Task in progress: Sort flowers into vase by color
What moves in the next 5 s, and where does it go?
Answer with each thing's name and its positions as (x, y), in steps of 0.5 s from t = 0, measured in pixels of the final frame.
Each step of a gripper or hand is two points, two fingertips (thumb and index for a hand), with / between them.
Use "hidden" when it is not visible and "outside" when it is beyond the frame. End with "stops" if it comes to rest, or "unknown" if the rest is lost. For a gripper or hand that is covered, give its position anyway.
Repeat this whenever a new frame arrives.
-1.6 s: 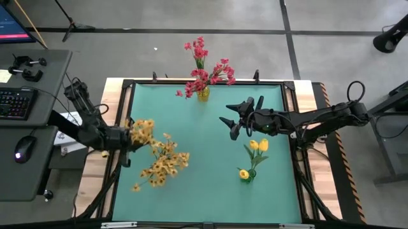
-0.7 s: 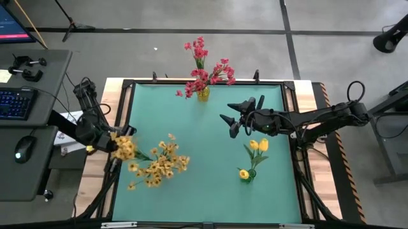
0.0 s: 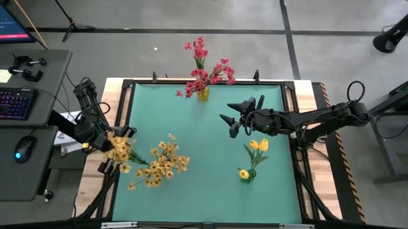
small yellow blossom sprig: (124, 151) (130, 152) (136, 153) (143, 151) (146, 151) (145, 151) (147, 149) (148, 146) stops
large yellow blossom bunch: (160, 164) (160, 164) (161, 164) (160, 165) (156, 171) (151, 177) (154, 171) (157, 166) (159, 163) stops
left robot hand: (121, 151)/(129, 146) (125, 153)/(133, 147) (129, 154)/(136, 147) (135, 157)/(142, 149) (138, 160)/(146, 152) (138, 162)/(146, 153) (141, 161)/(146, 148) (145, 160)/(146, 144) (144, 153)/(145, 137) (138, 139)/(143, 127) (135, 132)/(144, 120)
robot's left gripper: (135, 159)/(135, 159) (142, 160)/(142, 160) (145, 159)/(145, 159) (152, 157)/(152, 157) (154, 159)/(154, 159) (152, 163)/(152, 164) (157, 153)/(155, 157) (156, 151)/(152, 161) (153, 146)/(150, 157) (146, 130)/(144, 142) (138, 103)/(142, 115)

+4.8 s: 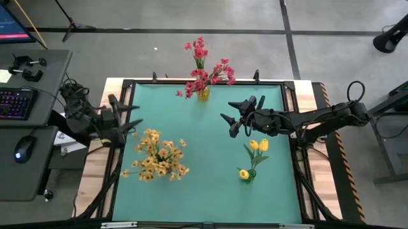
left robot hand: (135, 130)/(142, 120) (136, 135)/(148, 119) (137, 140)/(153, 118) (139, 143)/(158, 118) (141, 141)/(160, 119) (142, 140)/(162, 120) (142, 140)/(162, 120) (141, 141)/(160, 120) stops
right robot hand: (233, 137)/(221, 114) (236, 134)/(225, 112) (240, 132)/(229, 110) (246, 133)/(234, 112) (254, 138)/(241, 120) (263, 144)/(249, 127) (264, 144)/(248, 129) (268, 148)/(251, 128) (272, 148)/(255, 125) (275, 146)/(259, 122) (275, 147)/(258, 122)
robot's left gripper: (140, 109)/(143, 120) (141, 108)/(143, 116) (148, 115)/(148, 115) (158, 115)/(158, 115) (162, 120)/(162, 120) stops
robot's right gripper: (221, 114)/(228, 104) (223, 110)/(231, 99) (229, 106)/(236, 96) (235, 111)/(242, 100) (252, 122)/(253, 121) (248, 127)/(248, 127) (248, 129)/(248, 129) (250, 129)/(250, 129) (260, 120)/(260, 120) stops

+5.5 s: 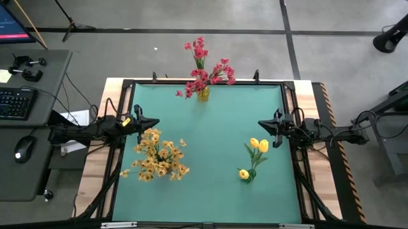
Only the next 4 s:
human hand: outside outside outside outside (1, 177)/(5, 168) (6, 155)/(22, 141) stops

